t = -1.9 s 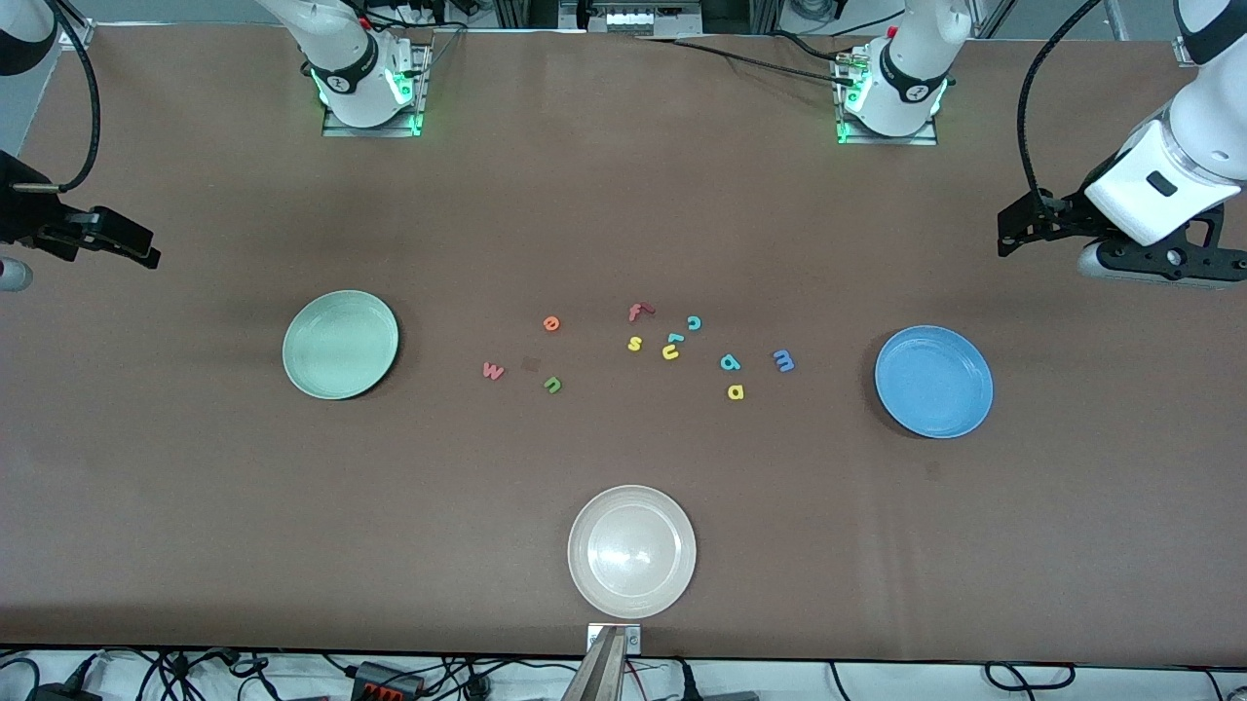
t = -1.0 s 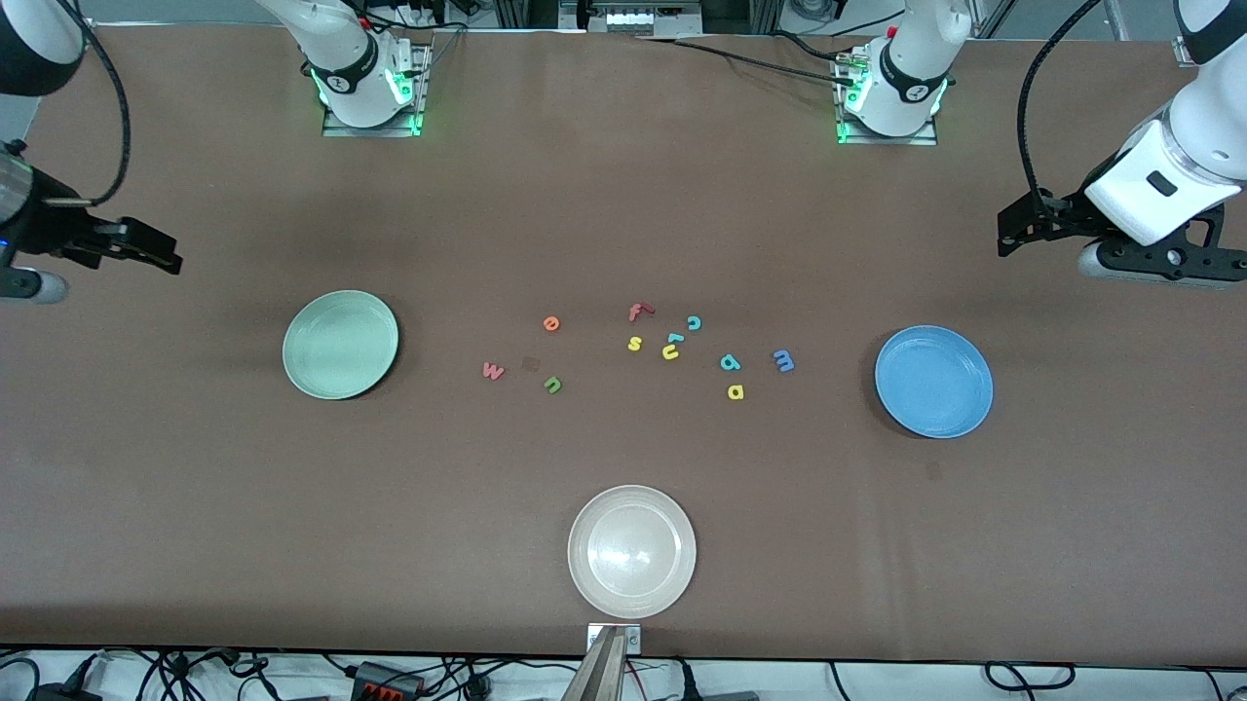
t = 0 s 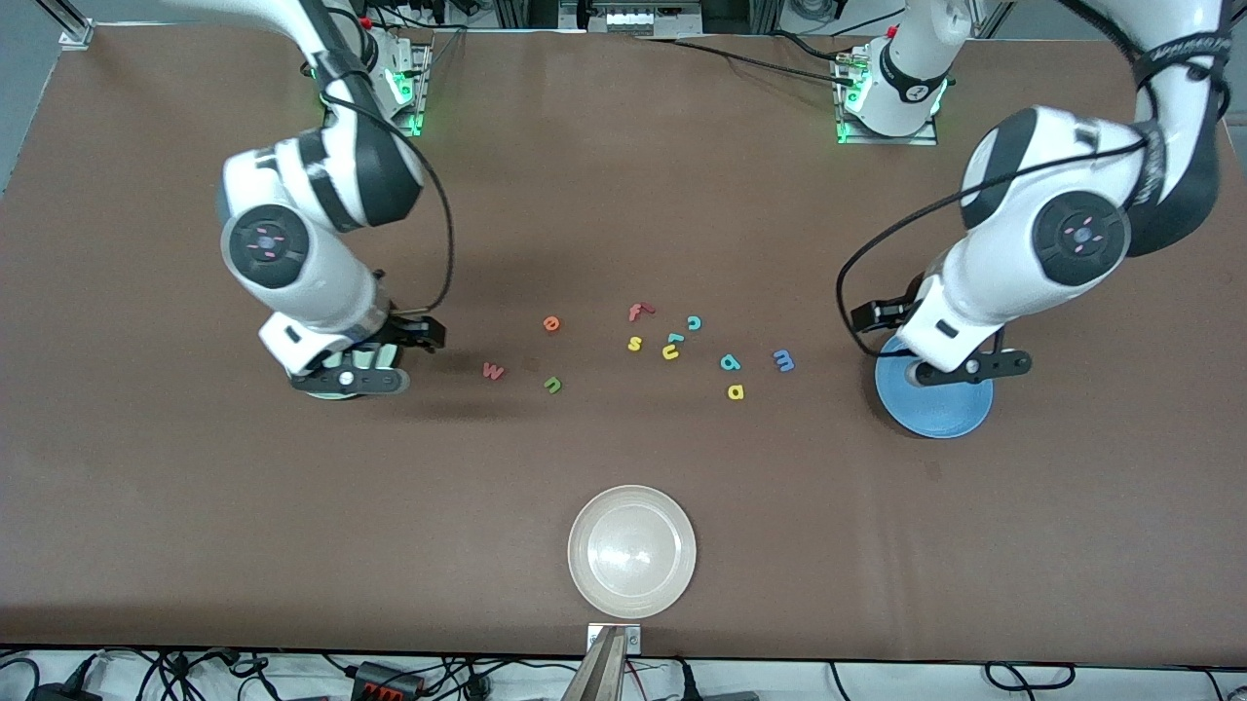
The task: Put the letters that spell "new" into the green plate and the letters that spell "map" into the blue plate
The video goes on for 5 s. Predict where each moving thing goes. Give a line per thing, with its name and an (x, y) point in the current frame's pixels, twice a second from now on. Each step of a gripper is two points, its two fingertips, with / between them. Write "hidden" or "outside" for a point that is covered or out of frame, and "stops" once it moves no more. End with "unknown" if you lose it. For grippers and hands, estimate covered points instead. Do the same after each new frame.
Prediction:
robot's left gripper: (863, 326)/(927, 318) (822, 356)/(878, 343) (797, 367)/(849, 354) (779, 376)/(827, 363) (771, 370)/(810, 361) (773, 370)/(800, 363) (780, 369)/(793, 365) (780, 364)/(793, 361) (821, 360)/(837, 358) (898, 379)/(914, 381) (926, 387)/(941, 389)
robot's right gripper: (368, 345)/(430, 347) (463, 356)/(514, 377) (498, 371)/(527, 393) (535, 374)/(556, 392) (540, 375)/(561, 392) (542, 378)/(562, 394) (547, 383)/(558, 391) (498, 353)/(511, 360) (364, 329)/(380, 334) (339, 326)/(353, 328) (341, 332)/(355, 334)

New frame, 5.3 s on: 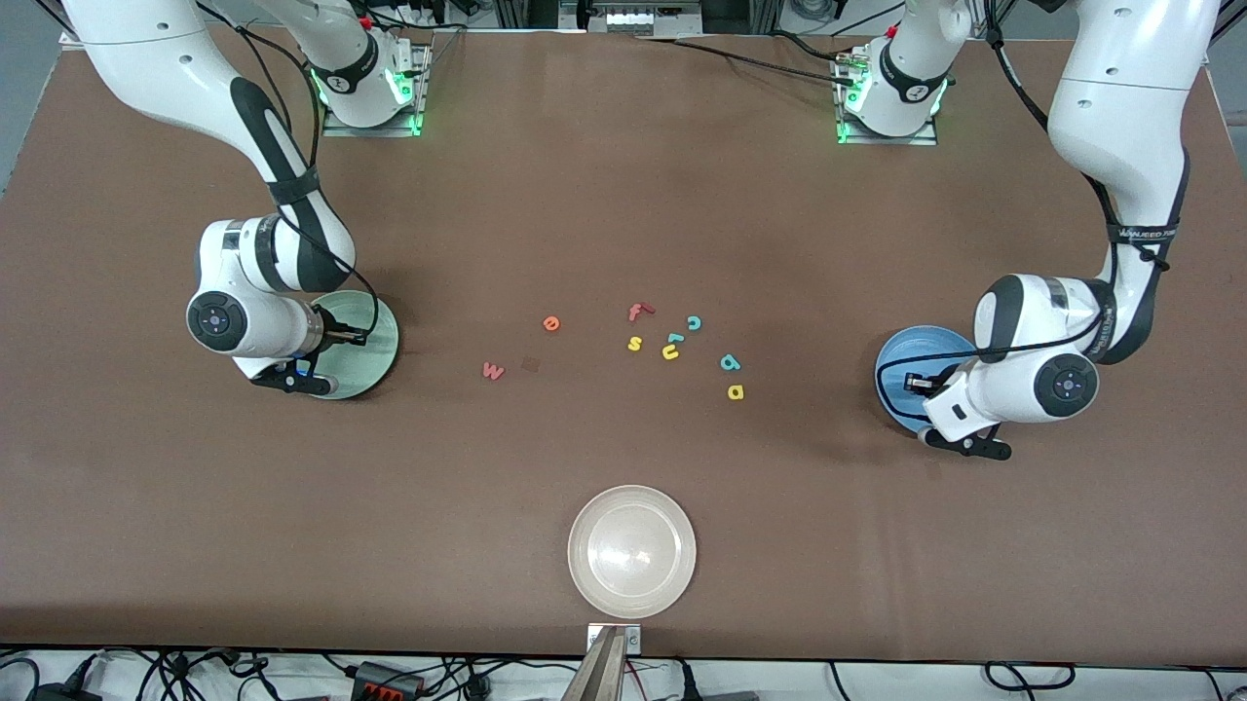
robot's left gripper: (914, 389)/(928, 392) (899, 387)/(934, 394) (893, 383)/(945, 393) (840, 375)/(894, 376) (772, 369)/(825, 366) (730, 375)/(774, 375) (726, 389)/(767, 391) (718, 389)/(750, 390) (727, 392)/(741, 393) (738, 397)/(753, 397) (801, 398)/(818, 399)
robot's right gripper: (342, 333)/(355, 335) (310, 339)/(349, 346) (323, 348)/(377, 352) (422, 341)/(475, 325) (453, 360)/(501, 338) (465, 379)/(507, 348) (478, 398)/(509, 359) (479, 389)/(503, 358) stops

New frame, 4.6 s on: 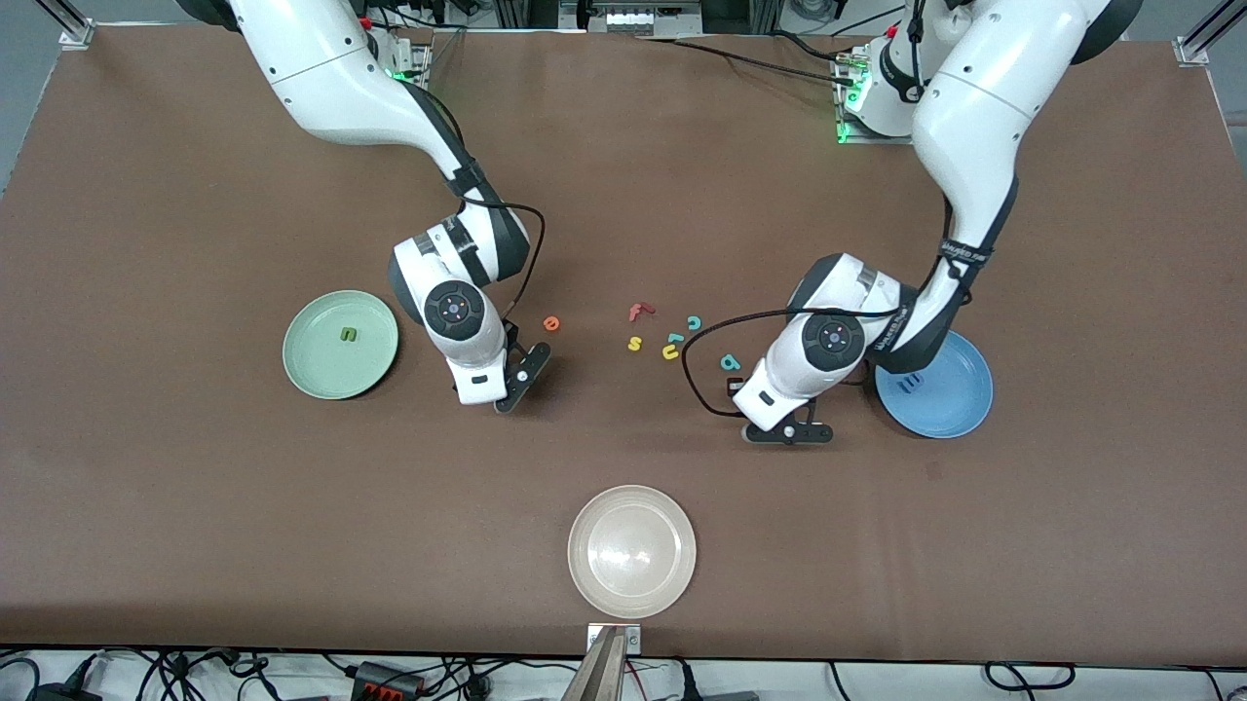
robot's left gripper: (749, 398)/(765, 399) (820, 399)/(836, 400) (887, 402)/(904, 405) (920, 391)/(935, 394) (918, 390)/(933, 394) (908, 388)/(945, 396) (872, 380)/(925, 391) (799, 367)/(852, 358) (737, 375)/(782, 356) (713, 369)/(747, 351) (714, 367)/(740, 353)
robot's right gripper: (484, 381)/(500, 360) (484, 384)/(500, 363) (484, 386)/(498, 365) (487, 382)/(495, 370) (469, 379)/(478, 367) (389, 370)/(401, 359) (340, 351)/(353, 341) (355, 346)/(367, 338) (360, 344)/(372, 334) (337, 355)/(380, 326) (353, 345)/(401, 319)

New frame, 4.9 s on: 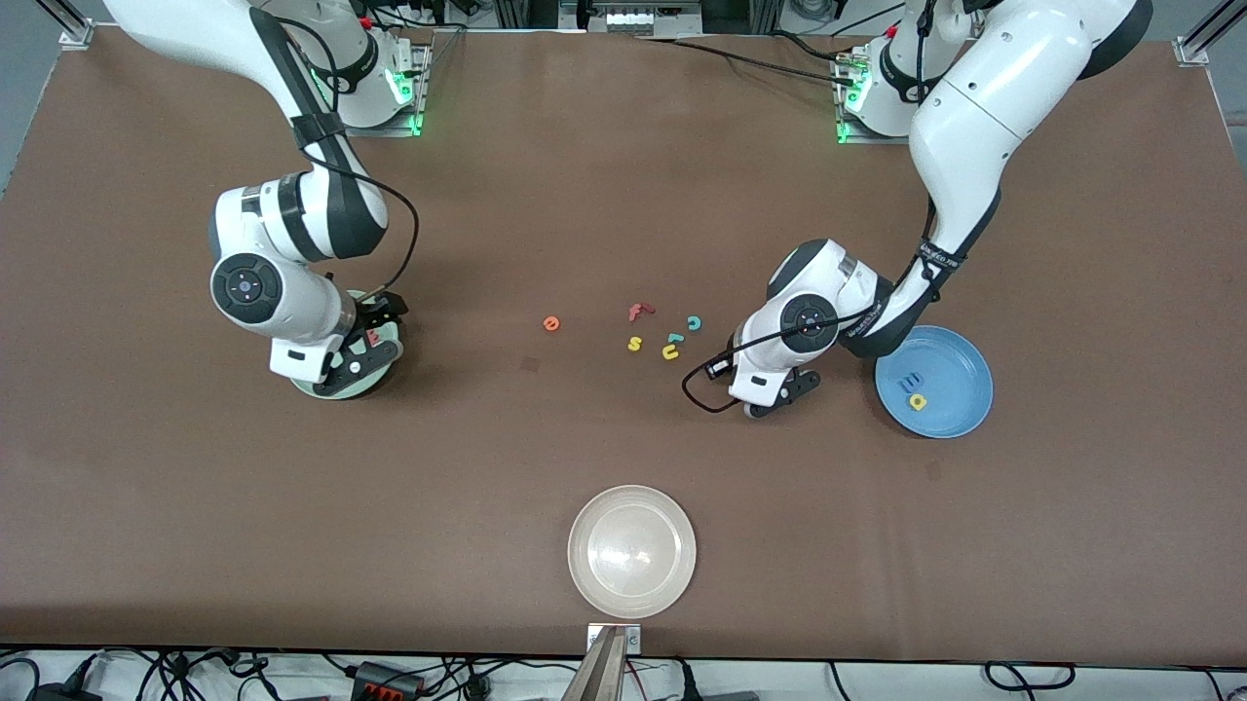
robot's left gripper: (713, 367)/(740, 353) (720, 364)/(732, 357) (726, 365)/(738, 358) (770, 360)/(785, 355) (843, 370)/(859, 368) (917, 380)/(933, 382) (942, 384)/(957, 387) (936, 387)/(950, 391) (926, 384)/(957, 392) (922, 380)/(971, 394) (932, 368)/(987, 385)
robot's right gripper: (346, 346)/(394, 320) (394, 337)/(438, 316) (447, 338)/(480, 322) (511, 334)/(544, 322) (534, 320)/(566, 312) (534, 326)/(566, 319) (539, 323)/(569, 316) (534, 326)/(564, 319) (532, 328)/(560, 322) (536, 332)/(563, 327) (546, 333)/(558, 330)

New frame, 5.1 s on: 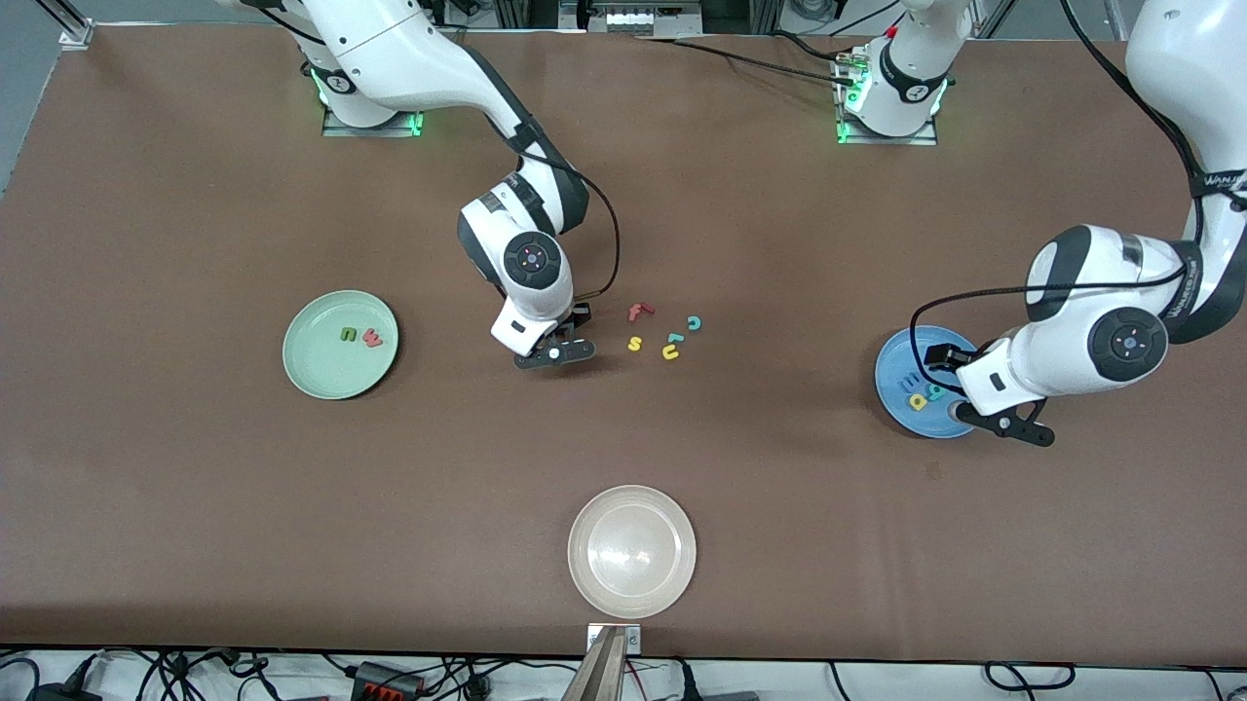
robot's left gripper: (934, 366)/(990, 383) (953, 349)/(1016, 366) (953, 316)/(1021, 330) (983, 280)/(1058, 291) (1013, 251)/(1090, 263) (1025, 244)/(1102, 255) (1028, 242)/(1105, 252) (1026, 234)/(1103, 245) stops
robot's right gripper: (546, 333)/(558, 330) (539, 338)/(552, 336) (446, 347)/(461, 344) (364, 334)/(379, 331) (299, 338)/(313, 335) (320, 346)/(334, 343) (293, 354)/(330, 346) (205, 318)/(268, 313) (119, 307)/(189, 306) (35, 269)/(115, 272) (23, 243)/(104, 248)

